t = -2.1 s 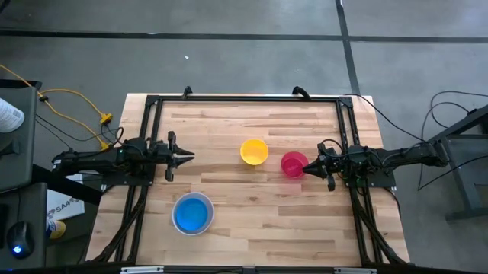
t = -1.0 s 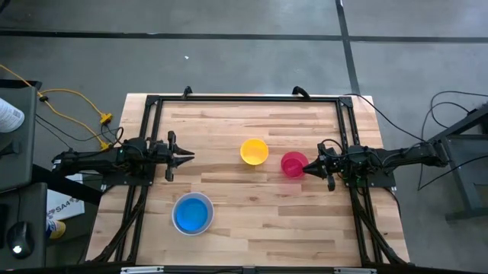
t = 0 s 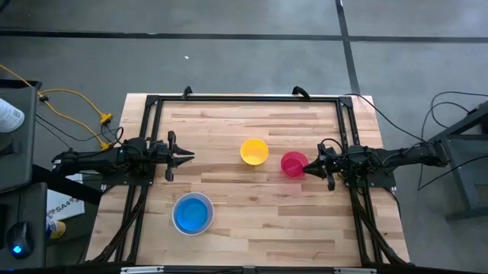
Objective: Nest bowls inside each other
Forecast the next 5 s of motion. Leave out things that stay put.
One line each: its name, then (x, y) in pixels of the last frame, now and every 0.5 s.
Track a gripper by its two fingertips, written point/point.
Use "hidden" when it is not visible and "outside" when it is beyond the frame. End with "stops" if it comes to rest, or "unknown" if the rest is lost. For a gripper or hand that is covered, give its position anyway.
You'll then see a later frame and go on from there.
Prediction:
robot's right gripper: (302, 171)/(302, 169) (301, 161)/(301, 159) (293, 153)/(293, 152) (292, 153)/(292, 152) (303, 153)/(303, 152) (297, 157)/(298, 156) (299, 156)/(299, 155) (298, 157)/(299, 156) (300, 157)/(301, 156) stops

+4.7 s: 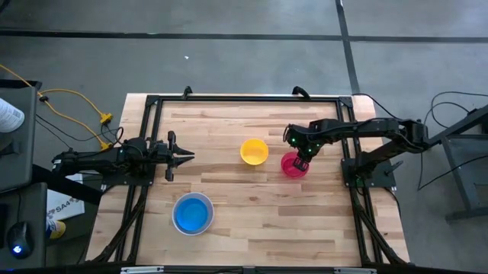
pink bowl: (294, 164) (294, 164) (294, 164) (294, 164) (294, 165) (294, 165) (294, 166) (287, 165) (271, 174) (253, 185) (244, 190)
robot's right gripper: (302, 157)/(303, 156) (303, 158)/(306, 153) (302, 159)/(305, 154) (302, 158)/(305, 153) (302, 157)/(304, 154) (303, 156)/(303, 155) (303, 156)/(303, 156) (293, 152)/(293, 152) (276, 161)/(276, 161) (257, 172)/(257, 172) (241, 181)/(241, 181)

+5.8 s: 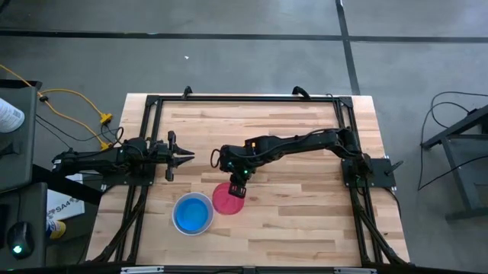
pink bowl: (228, 199) (227, 200) (227, 200) (226, 201) (226, 201) (226, 201) (227, 197) (230, 188) (237, 183) stops
robot's left gripper: (195, 155)/(195, 158) (195, 155)/(195, 158) (195, 155)/(195, 158) (195, 155)/(195, 158) (195, 155)/(195, 158) (194, 160)/(194, 163) (197, 185)/(195, 188) (196, 196)/(194, 199) (206, 198)/(204, 201) (218, 191)/(217, 194) (222, 196)/(220, 198)
robot's right gripper: (232, 184)/(232, 184) (233, 188)/(233, 188) (230, 187)/(230, 187) (230, 186)/(230, 186) (230, 186)/(230, 186) (230, 185)/(230, 185) (231, 185)/(231, 185) (234, 176)/(234, 176) (246, 169)/(246, 169) stops

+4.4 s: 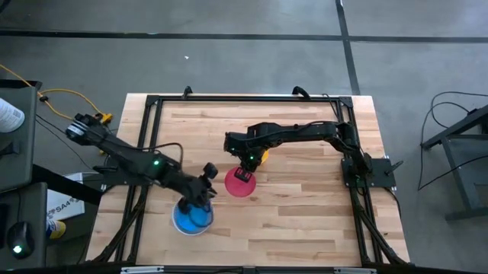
robot's left gripper: (217, 193)/(215, 196) (222, 194)/(219, 196) (227, 190)/(225, 192) (226, 194)/(224, 196) (230, 194)/(227, 196) stops

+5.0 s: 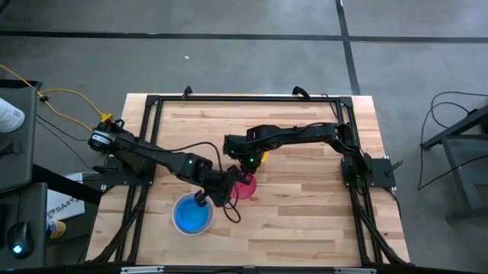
pink bowl: (241, 184) (240, 185) (238, 186) (237, 186) (238, 190) (240, 195) stops
robot's left gripper: (231, 191)/(228, 193) (231, 193)/(229, 194) (230, 192)/(227, 194) (229, 197)/(226, 199) (224, 197)/(222, 199) (222, 202)/(219, 203) (225, 204)/(222, 206) (226, 205)/(223, 206) stops
robot's right gripper: (246, 172)/(246, 172) (246, 174)/(246, 174) (244, 173)/(244, 173) (242, 173)/(242, 173) (242, 176)/(242, 176) (242, 181)/(242, 181) (239, 183)/(239, 183) stops

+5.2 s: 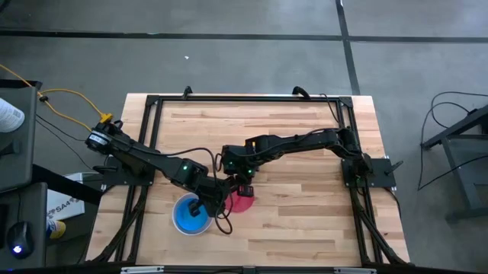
pink bowl: (239, 197) (239, 196) (238, 195) (236, 194) (236, 193) (235, 193) (234, 194) (233, 195) (231, 197) (228, 193) (223, 191)
robot's left gripper: (226, 203)/(226, 203) (226, 203)/(226, 203) (225, 201)/(225, 201) (224, 201)/(224, 201) (224, 199)/(224, 199) (223, 199)/(223, 199) (221, 201)/(221, 201) (220, 202)/(220, 202) (218, 201)/(218, 201) (217, 201)/(217, 201) (213, 201)/(213, 201)

